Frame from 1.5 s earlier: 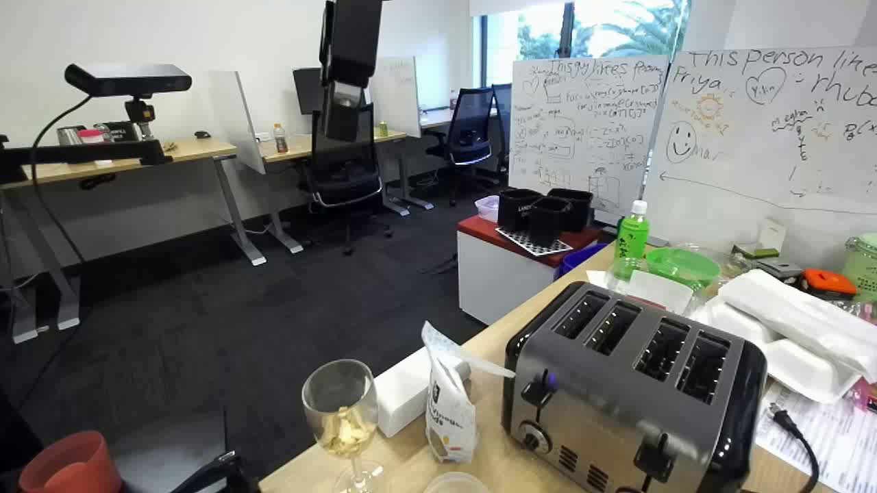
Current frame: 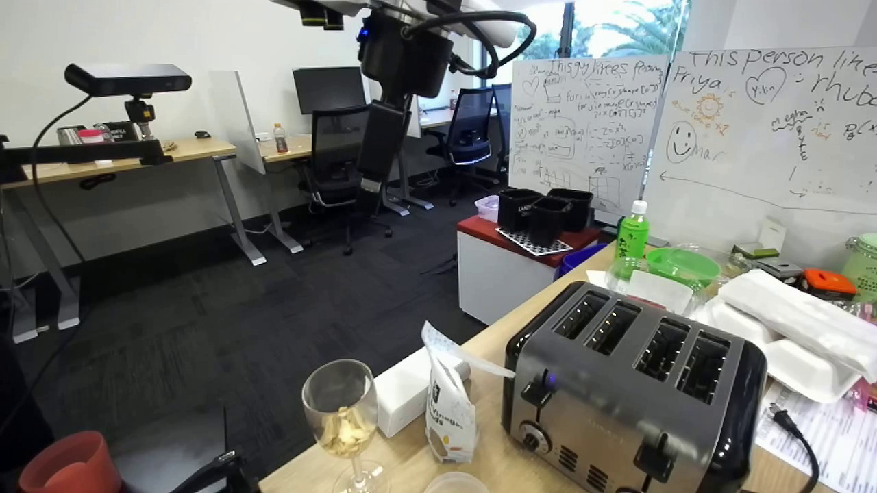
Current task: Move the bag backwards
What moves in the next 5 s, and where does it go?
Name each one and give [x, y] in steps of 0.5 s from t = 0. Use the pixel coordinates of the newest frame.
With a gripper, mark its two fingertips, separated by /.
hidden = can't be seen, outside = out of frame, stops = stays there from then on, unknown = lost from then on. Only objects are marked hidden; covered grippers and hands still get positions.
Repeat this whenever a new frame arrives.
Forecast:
gripper: [370, 212]/[381, 184] [385, 224]/[404, 196] [411, 292]/[451, 263] [409, 289]/[451, 262] [406, 294]/[461, 278] [415, 346]/[476, 332] [412, 358]/[470, 346] [404, 367]/[460, 359] [414, 380]/[458, 373] [432, 380]/[447, 377] [445, 375]/[446, 375]

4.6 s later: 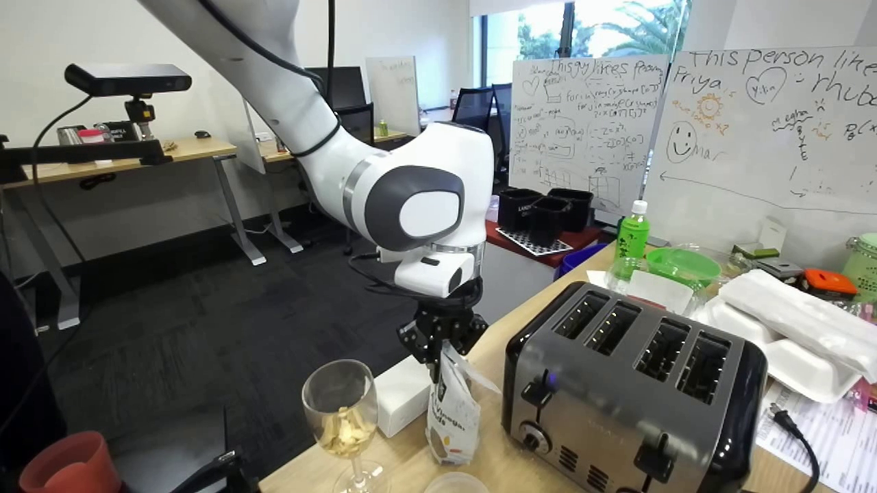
white bag of almonds: [454, 404] [468, 404] [526, 422] [578, 449] hidden hidden hidden hidden hidden hidden hidden
gripper: [435, 380]/[444, 378] [447, 369]/[448, 369] [494, 379]/[495, 379] [548, 455]/[548, 454] outside outside outside outside outside outside outside/[531, 492]

